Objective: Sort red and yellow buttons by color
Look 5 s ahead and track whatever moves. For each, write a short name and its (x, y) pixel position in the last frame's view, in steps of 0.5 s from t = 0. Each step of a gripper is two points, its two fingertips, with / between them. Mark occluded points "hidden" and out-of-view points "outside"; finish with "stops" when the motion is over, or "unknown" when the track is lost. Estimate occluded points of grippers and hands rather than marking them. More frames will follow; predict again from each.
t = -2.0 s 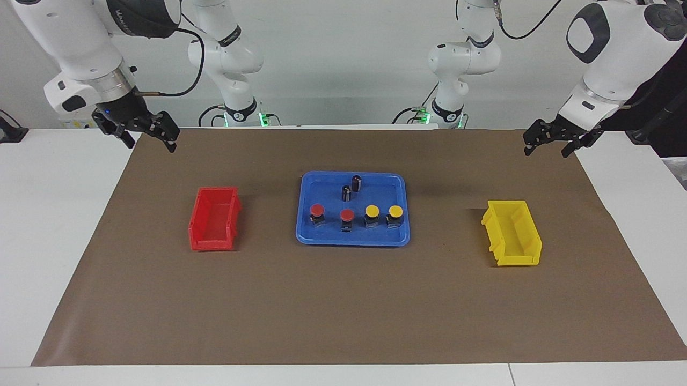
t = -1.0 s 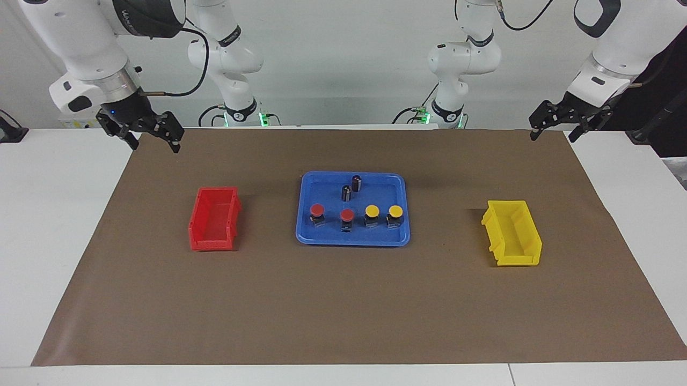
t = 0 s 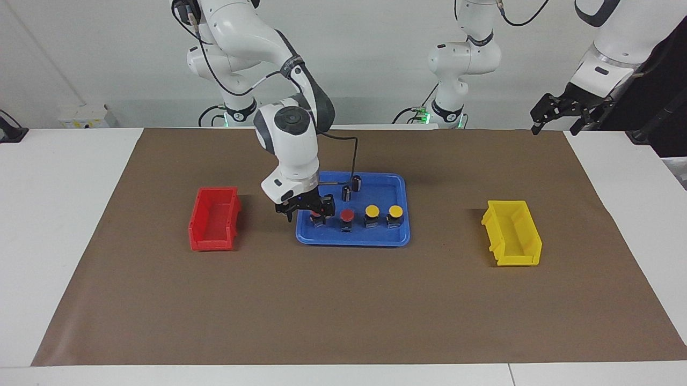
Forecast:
red push button: (317, 214) (317, 214) (317, 214) (304, 215) (224, 200) (202, 202) (210, 204) (218, 202) stops
yellow push button: (395, 216) (395, 216) (395, 216) (395, 216) (395, 216) (395, 216) (395, 216) (396, 216) (449, 211) (506, 210) (518, 214)
robot's left gripper: (537, 132)/(573, 132) (539, 131)/(574, 130) (537, 132)/(572, 131) (537, 134)/(572, 133) (445, 193)/(476, 190) (400, 215)/(424, 211) (386, 212)/(409, 209) (390, 218)/(402, 215) (422, 203)/(435, 200) (522, 206)/(536, 205) (515, 216)/(528, 216)
robot's right gripper: (291, 220)/(322, 223) (298, 214)/(328, 216) (305, 213)/(329, 213) (308, 215)/(321, 215) (202, 197)/(218, 196) (192, 201)/(206, 200) (203, 204)/(217, 204) (206, 200)/(219, 199) (213, 200)/(227, 199) (212, 200)/(226, 199) (204, 197)/(227, 196)

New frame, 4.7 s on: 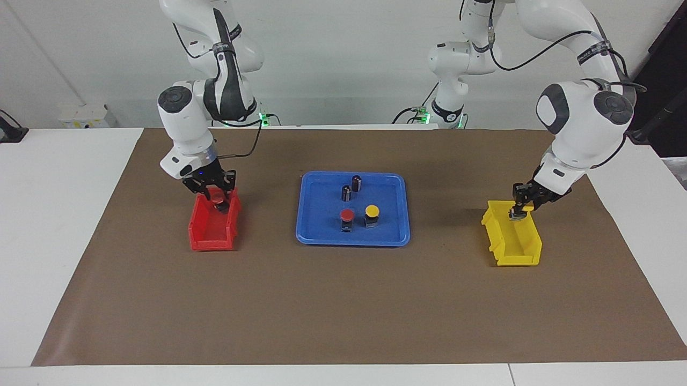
red push button: (347, 220) (347, 220) (347, 220) (347, 220) (347, 220) (318, 220) (246, 216) (205, 216) (210, 218) stops
yellow push button: (371, 216) (371, 216) (371, 216) (371, 216) (371, 216) (371, 216) (371, 216) (371, 216) (371, 216) (430, 212) (514, 231)
robot's left gripper: (520, 209)/(533, 208) (510, 220)/(522, 219) (503, 221)/(527, 219) (523, 208)/(541, 207) (517, 194)/(548, 191) (456, 194)/(489, 190) (379, 216)/(407, 210) (359, 218)/(383, 212) (366, 219)/(379, 215) (411, 211)/(424, 207) (532, 231)/(546, 228)
robot's right gripper: (210, 199)/(227, 198) (205, 193)/(230, 191) (314, 207)/(338, 207) (339, 221)/(362, 222) (338, 219)/(359, 220) (336, 221)/(349, 221) (219, 206)/(234, 206) (196, 214)/(210, 213) (203, 218)/(217, 217) (206, 219)/(219, 218) (196, 216)/(221, 215)

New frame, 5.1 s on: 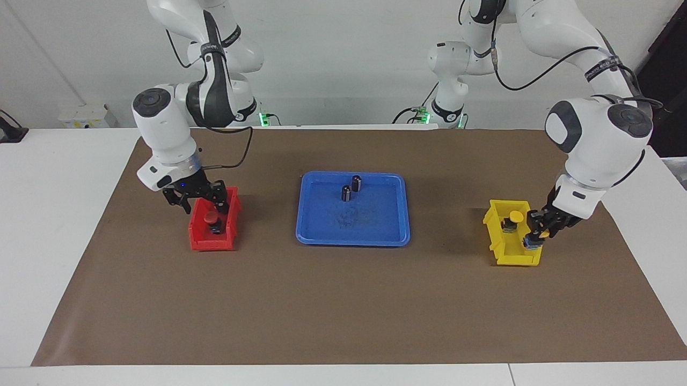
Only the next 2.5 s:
yellow push button: (536, 238) (529, 241) (522, 243) stops
robot's left gripper: (535, 238)/(550, 235) (527, 244)/(541, 243) (516, 244)/(530, 243) (512, 246)/(529, 245) (514, 241)/(541, 240) (523, 202)/(557, 202)
robot's right gripper: (190, 212)/(218, 211) (153, 165)/(191, 165) (131, 137)/(170, 139) stops

